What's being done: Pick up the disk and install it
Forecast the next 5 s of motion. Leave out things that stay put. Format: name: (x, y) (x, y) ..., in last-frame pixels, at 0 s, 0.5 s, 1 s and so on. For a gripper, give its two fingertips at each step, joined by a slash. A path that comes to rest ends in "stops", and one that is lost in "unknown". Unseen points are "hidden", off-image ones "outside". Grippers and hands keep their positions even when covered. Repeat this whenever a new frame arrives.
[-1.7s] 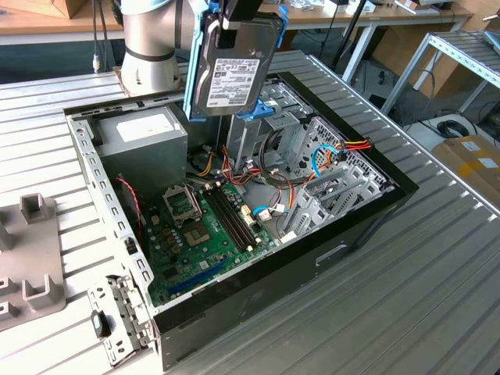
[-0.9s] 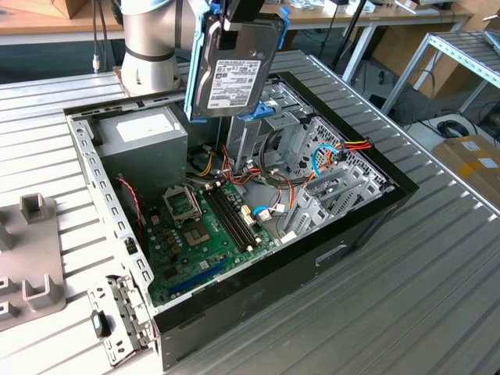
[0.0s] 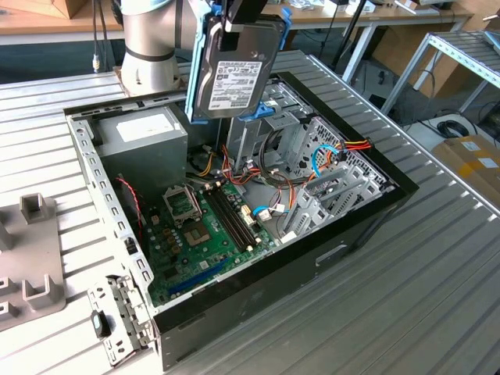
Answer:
hard disk in blue caddy: (234, 68) (234, 69) (235, 70) (235, 70) (236, 71) (237, 72) (237, 73) (238, 74) (239, 75) stops
gripper: (220, 36)/(228, 49) (220, 37)/(228, 50) (221, 38)/(229, 51) (221, 38)/(230, 52) (222, 39)/(230, 52) (223, 40)/(231, 53) (224, 40)/(232, 54) (224, 41)/(233, 55) (225, 42)/(234, 56) stops

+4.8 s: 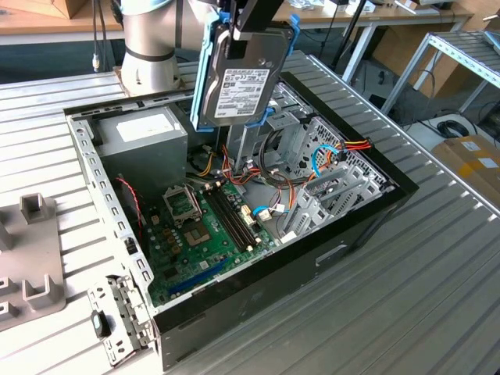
hard disk in blue caddy: (241, 77) (242, 78) (242, 79) (243, 80) (244, 81) (245, 82) (245, 83) (246, 84) stops
gripper: (227, 44)/(235, 57) (228, 45)/(237, 59) (229, 46)/(238, 60) (230, 47)/(239, 61) (231, 48)/(240, 62) (232, 49)/(241, 63) (233, 50)/(242, 64) (233, 51)/(242, 65) stops

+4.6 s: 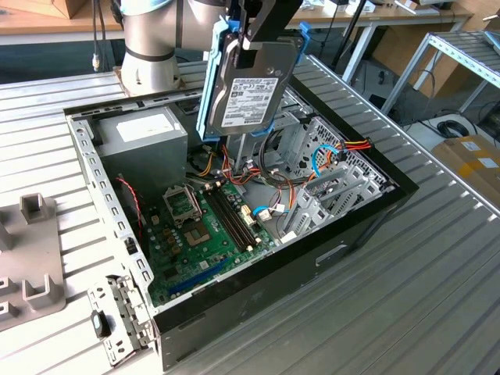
hard disk in blue caddy: (248, 86) (248, 87) (249, 88) (250, 88) (251, 90) (253, 91) (254, 92) stops
gripper: (235, 52)/(244, 67) (236, 53)/(245, 68) (237, 54)/(246, 69) (238, 55)/(247, 70) (239, 56)/(248, 71) (240, 57)/(249, 72) (241, 59)/(251, 74) stops

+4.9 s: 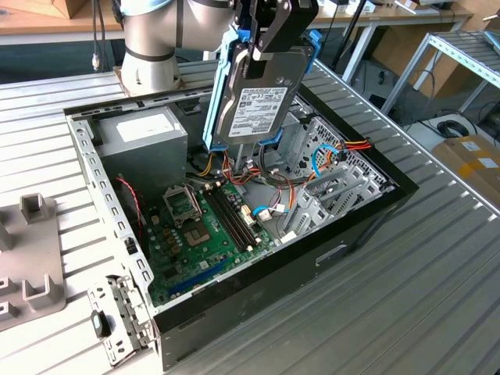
gripper: (244, 61)/(253, 76) (244, 62)/(254, 77) (245, 63)/(254, 78) (245, 63)/(255, 78) (246, 63)/(256, 79) (248, 64)/(257, 80) (248, 65)/(258, 80) (249, 66)/(259, 81) stops

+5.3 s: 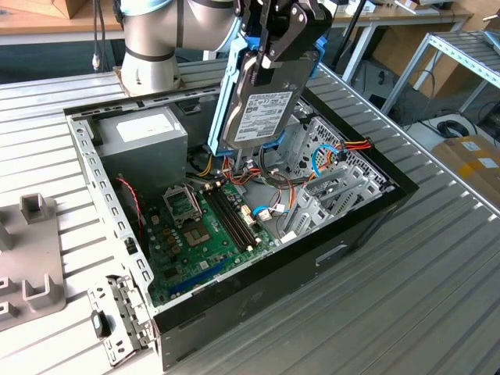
hard disk in blue caddy: (262, 101) (264, 103) (266, 106) (268, 107) (268, 108) (269, 109) (270, 110) (271, 111) (272, 113) stops
gripper: (251, 69)/(263, 84) (253, 71)/(265, 87) (256, 74)/(267, 90) (257, 75)/(269, 91) (258, 77)/(270, 93) (259, 77)/(271, 93) (260, 78)/(271, 94) (260, 80)/(272, 96) (261, 81)/(273, 97) stops

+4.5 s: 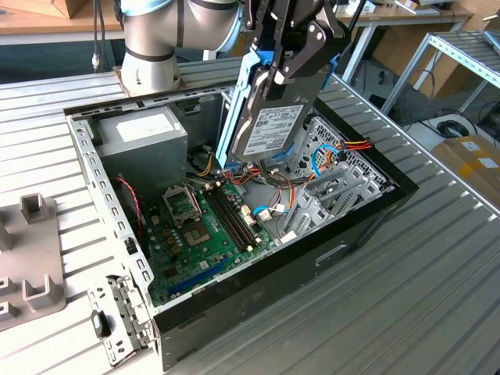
hard disk in blue caddy: (273, 114) (273, 115) (274, 117) (274, 118) (275, 120) (276, 121) (277, 123) (278, 124) (279, 126) (280, 128) (281, 130)
gripper: (262, 82)/(274, 99) (263, 84)/(275, 100) (264, 85)/(276, 101) (265, 87)/(277, 103) (266, 88)/(278, 105) (266, 90)/(279, 106) (268, 91)/(280, 108) (269, 93)/(281, 110) (270, 95)/(282, 112) (271, 98)/(284, 115) (273, 100)/(286, 117)

